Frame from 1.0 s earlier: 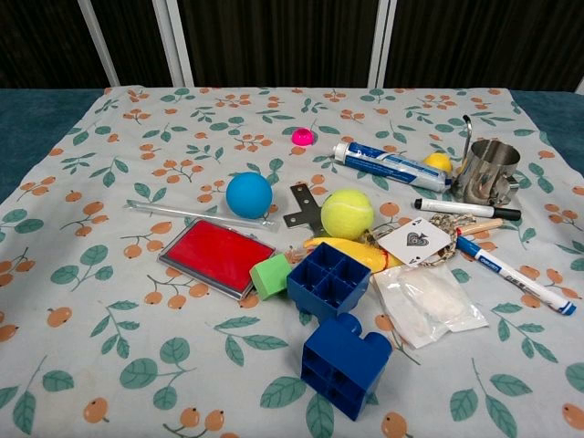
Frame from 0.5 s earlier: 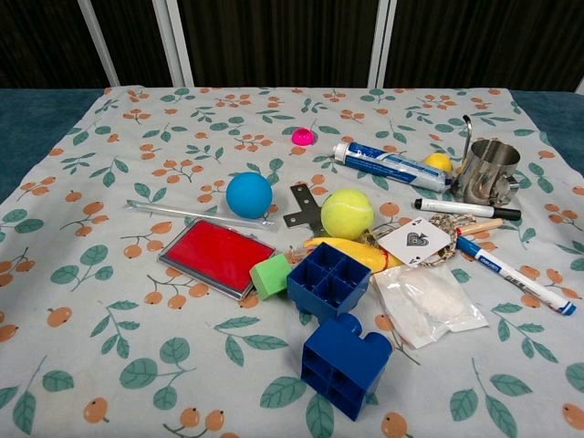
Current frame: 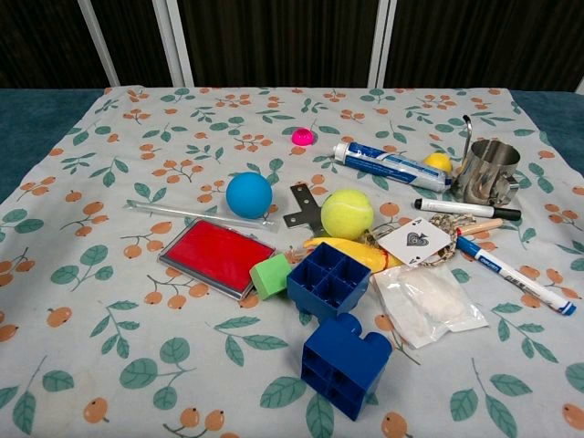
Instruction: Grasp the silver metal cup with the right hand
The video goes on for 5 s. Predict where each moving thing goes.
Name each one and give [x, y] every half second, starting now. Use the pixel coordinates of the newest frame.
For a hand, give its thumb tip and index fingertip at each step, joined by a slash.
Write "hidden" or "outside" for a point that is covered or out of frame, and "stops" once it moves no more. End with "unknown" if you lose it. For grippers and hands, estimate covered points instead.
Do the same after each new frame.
silver metal cup with spout: [485, 172] [485, 172] [485, 172] [485, 172] [485, 172] [485, 172] [485, 172] [484, 173] [479, 171] [480, 147] [482, 109]
black robot hand: outside outside outside [554, 149]/[547, 78] [520, 164]/[509, 100] [503, 174]/[492, 119] [494, 183]/[484, 136] [486, 185]/[480, 146] [480, 183]/[477, 147] [482, 156]/[477, 120] [490, 118]/[483, 74]

